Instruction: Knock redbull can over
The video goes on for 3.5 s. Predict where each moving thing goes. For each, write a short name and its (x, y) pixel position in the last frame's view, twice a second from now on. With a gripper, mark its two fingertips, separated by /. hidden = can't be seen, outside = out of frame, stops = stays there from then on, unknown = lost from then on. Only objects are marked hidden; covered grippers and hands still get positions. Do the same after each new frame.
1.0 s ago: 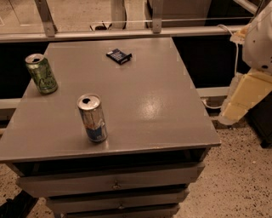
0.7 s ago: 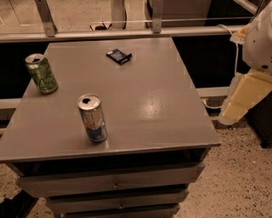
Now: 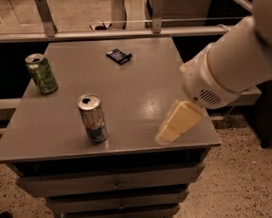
silver and blue Red Bull can: (93, 118) (93, 118) (93, 118) (92, 113) (91, 109) (87, 99) (81, 93) (79, 94)
robot gripper with yellow fingers: (161, 142)/(159, 137) (130, 146)/(129, 141) (104, 145)/(102, 140) (93, 130)/(92, 126) (82, 116)/(82, 112) (76, 100)/(76, 96) (83, 92)/(82, 89) (90, 91)/(89, 88)

